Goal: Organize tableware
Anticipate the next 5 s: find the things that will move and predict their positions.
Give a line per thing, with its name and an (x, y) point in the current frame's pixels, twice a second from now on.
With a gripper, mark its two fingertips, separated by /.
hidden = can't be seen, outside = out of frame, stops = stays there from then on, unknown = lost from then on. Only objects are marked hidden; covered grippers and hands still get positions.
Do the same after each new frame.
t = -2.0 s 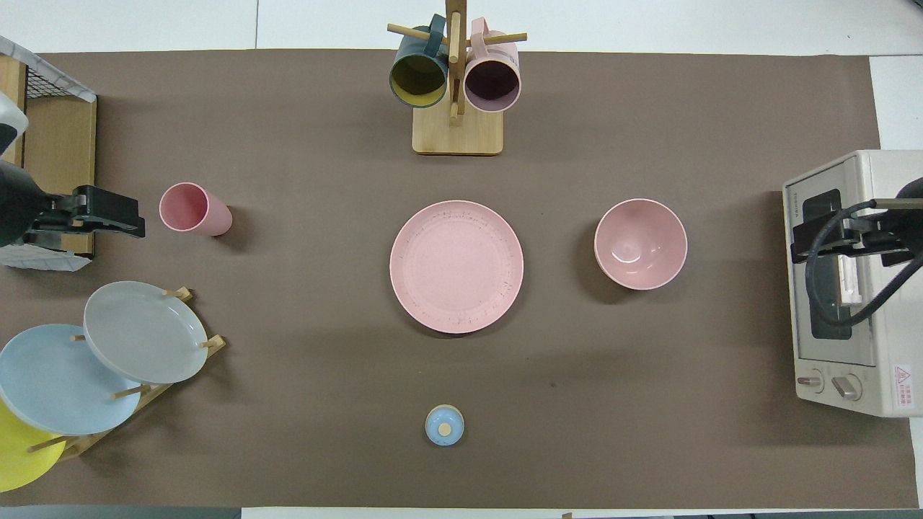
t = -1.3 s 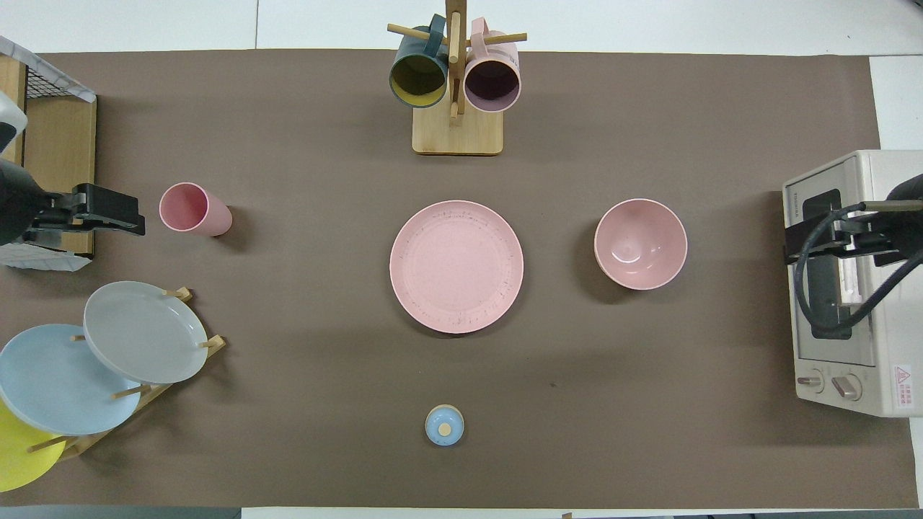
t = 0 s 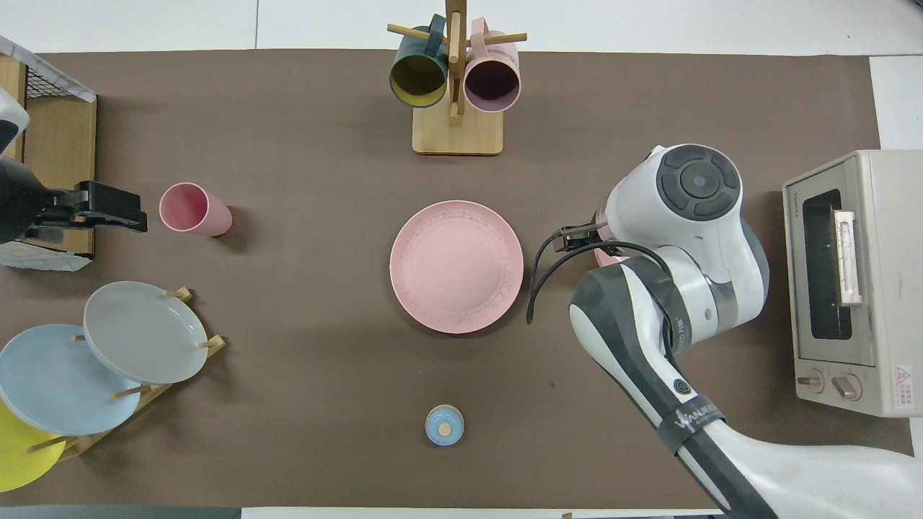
pink bowl: (640, 244) (640, 244) (640, 244) (602, 248) (523, 257) (465, 261) (457, 263) stops
pink cup without handle: (195, 211) (195, 211) (195, 211) (195, 211) (195, 211) (195, 211) (195, 211) (195, 211) (198, 209) (198, 208) (216, 209)
robot's left gripper: (136, 220)/(56, 232) (136, 218)/(56, 229) (139, 217)/(61, 228) (140, 216)/(61, 227) (166, 198)/(95, 208) (224, 179)/(166, 186) (237, 195)/(183, 202) (243, 204)/(193, 211) (222, 201)/(212, 202) (212, 201)/(208, 201) (237, 200)/(233, 201)
robot's right gripper: (623, 236)/(568, 243) (611, 257)/(573, 262) (594, 261)/(591, 261) (579, 248)/(576, 249) (483, 262)/(480, 263) (413, 269)/(410, 270) (410, 270)/(408, 271) (414, 275)/(412, 276) (420, 272)/(409, 274) (443, 260)/(390, 268) (539, 228)/(472, 231)

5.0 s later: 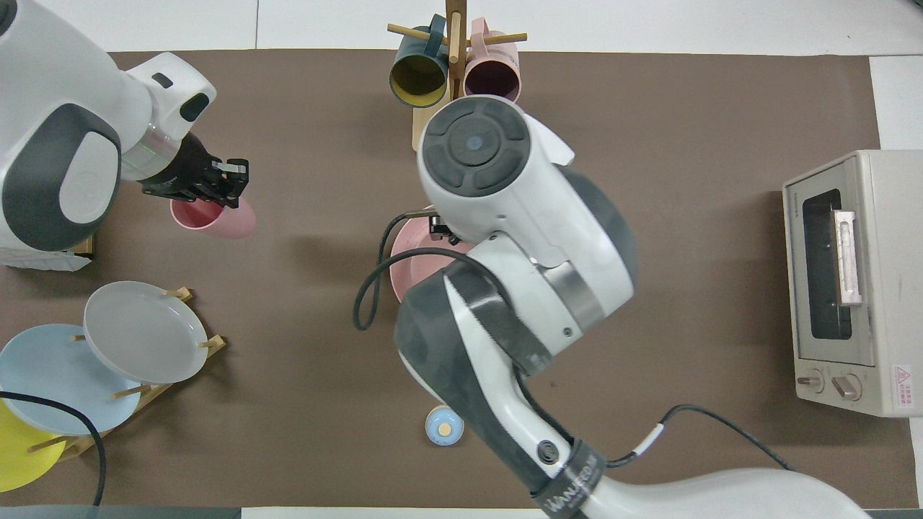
pink cup without handle: (212, 208) (313, 254) (427, 267) hidden hidden hidden hidden (457, 265) stops
robot's left gripper: (233, 199)/(230, 199) (340, 242)/(336, 243) (451, 273)/(447, 274) (478, 276)/(474, 277) (473, 264)/(470, 265) (474, 259)/(471, 260) (486, 248)/(463, 256) (492, 235)/(437, 255) (385, 207)/(319, 224) (223, 192)/(150, 201) (203, 225)/(129, 229)
robot's right gripper: (533, 229)/(467, 232) (704, 200)/(630, 199) (855, 228)/(772, 224) (921, 246)/(837, 235) (917, 253)/(835, 243) (894, 248)/(812, 242) (897, 241)/(816, 235) (904, 243)/(822, 236) (905, 243)/(823, 236) (917, 244)/(835, 235) (916, 245)/(834, 235)

